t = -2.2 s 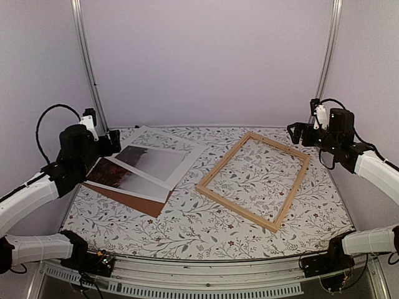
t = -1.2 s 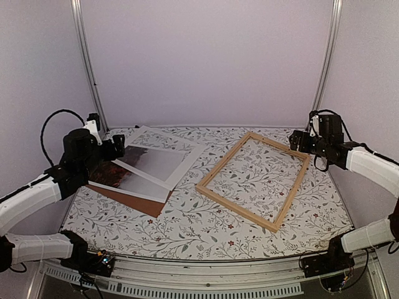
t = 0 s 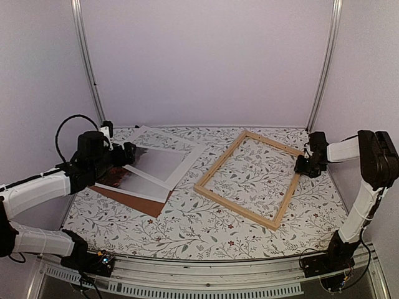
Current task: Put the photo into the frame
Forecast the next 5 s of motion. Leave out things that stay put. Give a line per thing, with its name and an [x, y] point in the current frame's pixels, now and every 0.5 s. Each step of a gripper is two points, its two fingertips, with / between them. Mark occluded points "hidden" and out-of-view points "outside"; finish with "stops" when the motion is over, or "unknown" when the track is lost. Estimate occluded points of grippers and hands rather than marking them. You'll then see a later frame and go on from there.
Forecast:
white mat border: [156, 154] [156, 154] [156, 154] [156, 154] [156, 154] [156, 154] [156, 154] [156, 154] [156, 155] [152, 161] [152, 164]
landscape photo: [140, 169] [140, 169] [140, 169] [140, 169] [140, 169] [140, 169] [140, 169] [140, 169] [140, 169] [135, 175] [134, 178]
brown backing board: [135, 178] [135, 178] [135, 178] [135, 178] [135, 178] [135, 178] [135, 178] [135, 178] [135, 178] [131, 183] [129, 185]
clear plastic sheet: [156, 154] [156, 154] [156, 154] [156, 154] [156, 154] [156, 154] [156, 154] [156, 154] [156, 155] [152, 161] [152, 164]
robot's left gripper: [114, 150]/[135, 147] [115, 150]/[137, 147] [116, 151]/[138, 149] [115, 158]/[137, 155] [123, 160]/[144, 156] [149, 136]/[168, 135] [179, 133]/[196, 133] [181, 138]/[199, 141] [173, 148]/[191, 152] [161, 166]/[179, 170] [150, 186]/[168, 190]
robot's right gripper: [295, 169]/[302, 171] [293, 165]/[297, 166] [280, 159]/[284, 159] [274, 153]/[289, 152] [213, 143]/[229, 137] [199, 169]/[214, 164] [207, 173]/[223, 168] [209, 176]/[226, 172] [210, 177]/[226, 172] [210, 177]/[227, 172] [204, 170]/[220, 165]

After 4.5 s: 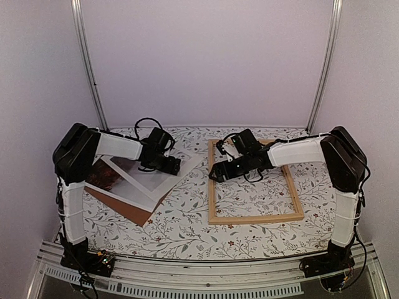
wooden picture frame: [249, 178] [249, 178] [249, 178] [249, 178] [249, 178] [256, 180] [265, 181] stops
white mat border: [152, 161] [152, 164] [152, 166] [152, 167] [152, 167] [152, 167] [152, 167] [150, 167] stops
clear plastic sheet: [152, 161] [152, 164] [152, 166] [152, 167] [152, 167] [152, 167] [152, 167] [150, 167] stops
robot's left gripper: [161, 166]/[179, 170] [150, 186]/[168, 190] [124, 178]/[145, 177] [112, 191]/[133, 186] [112, 192]/[132, 186] [111, 193]/[131, 186] [110, 193]/[130, 186] [111, 194]/[131, 187] [117, 192]/[134, 184] [119, 194]/[136, 186] [112, 194]/[130, 185]
robot's right gripper: [210, 177]/[227, 172] [204, 170]/[220, 165] [177, 161]/[193, 156] [179, 168]/[195, 162] [182, 165]/[199, 160] [189, 165]/[207, 160] [198, 168]/[216, 162] [185, 171]/[199, 167] [189, 181]/[200, 179] [186, 195]/[197, 192] [179, 164]/[195, 161]

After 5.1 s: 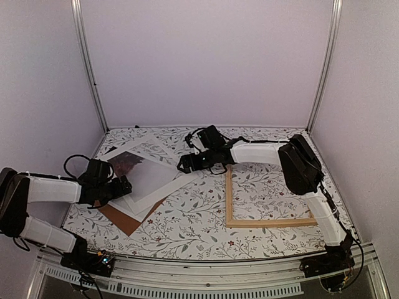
white mat border: [148, 169] [148, 169] [149, 171] [153, 179] [155, 181] stops
clear plastic sheet: [148, 169] [148, 169] [149, 171] [153, 179] [155, 181] [155, 181] [155, 181] [156, 179] [158, 178] [160, 176] [160, 173]
robot's left gripper: [112, 194]/[131, 186] [115, 191]/[133, 182] [120, 190]/[136, 182] [120, 197]/[137, 189] [117, 195]/[136, 186] [114, 190]/[133, 182] [118, 192]/[134, 181] [121, 190]/[134, 179] [127, 186]/[138, 175] [131, 180]/[140, 168] [134, 172]/[141, 160]
robot's right gripper: [179, 168]/[195, 164] [178, 170]/[193, 169] [185, 176]/[197, 177] [189, 192]/[202, 193] [185, 188]/[201, 188] [183, 179]/[199, 181] [180, 179]/[194, 184] [185, 180]/[197, 187] stops

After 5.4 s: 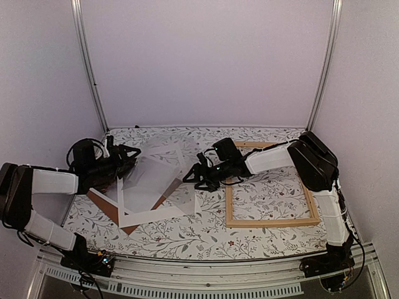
white mat border: [153, 183] [153, 183] [153, 183] [152, 182] [152, 180] [151, 177] [150, 176] [150, 175] [151, 173] [151, 171] [152, 170]
clear plastic sheet: [160, 171] [160, 168] [160, 165] [159, 163] [159, 161] [158, 159] [158, 158] [158, 157] [157, 156] [156, 156] [154, 159]
robot's left gripper: [134, 164]/[140, 151] [134, 152]/[139, 139] [134, 147]/[139, 134] [135, 144]/[138, 130] [135, 139]/[138, 125] [136, 133]/[139, 119] [136, 131]/[140, 116] [136, 130]/[141, 112] [135, 125]/[140, 106] [135, 123]/[139, 105] [138, 122]/[141, 104]
robot's right gripper: [184, 182]/[196, 189] [184, 183]/[195, 189] [181, 184]/[193, 190] [179, 184]/[192, 189] [178, 184]/[190, 189] [176, 185]/[188, 189] [175, 185]/[188, 189] [173, 185]/[186, 188] stops

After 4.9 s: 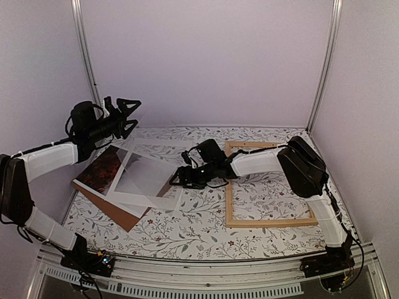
white mat border: [152, 170] [153, 169] [153, 169] [153, 169] [153, 169] [163, 175] [171, 178] [171, 178] [173, 178] stops
clear plastic sheet: [155, 157] [153, 168] [153, 169] [153, 169] [153, 169] [163, 175] [171, 178] [171, 178] [173, 178] stops
robot's left gripper: [137, 121]/[140, 103] [138, 130]/[145, 114] [116, 143]/[133, 134] [117, 155]/[133, 150] [121, 158]/[136, 155] [131, 174]/[142, 170] [132, 173]/[145, 167] [133, 175]/[146, 167] [135, 179]/[148, 171] [140, 181]/[149, 171] [140, 182]/[148, 171]
robot's right gripper: [172, 185]/[185, 188] [172, 186]/[185, 188] [180, 181]/[194, 183] [181, 182]/[195, 183] [182, 180]/[197, 182] [190, 169]/[205, 174] [198, 161]/[213, 167] [198, 161]/[213, 166] [203, 161]/[217, 169] [201, 164]/[213, 172] [201, 163]/[213, 172]

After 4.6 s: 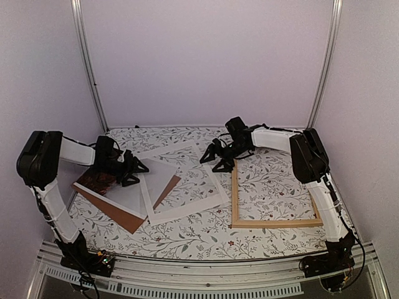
wooden picture frame: [271, 183] [271, 183] [271, 183] [271, 183] [271, 183] [271, 183] [271, 183] [271, 183] [268, 183] [263, 184] [253, 186]
white mat border: [178, 178] [175, 179] [170, 180] [165, 183] [165, 183] [165, 183] [164, 183] [162, 182] [161, 182] [161, 182] [158, 181]
clear plastic sheet: [178, 178] [174, 176] [169, 177] [165, 181] [165, 181] [165, 181] [164, 181] [155, 169] [147, 157] [142, 148] [139, 139]
robot's left gripper: [140, 181]/[149, 171] [140, 181]/[148, 171] [145, 176]/[151, 165] [145, 173]/[150, 165] [138, 174]/[144, 166] [136, 171]/[139, 168] [137, 169]/[137, 169] [131, 144]/[131, 144] [127, 133]/[127, 133] [125, 121]/[125, 121] [121, 112]/[121, 112]
robot's right gripper: [201, 163]/[213, 172] [201, 163]/[212, 172] [193, 169]/[203, 178] [192, 170]/[203, 178] [192, 170]/[203, 179] [192, 170]/[203, 179] [193, 170]/[205, 177] [215, 154]/[231, 158] [226, 173]/[242, 176] [217, 182]/[234, 183] [199, 190]/[215, 192]

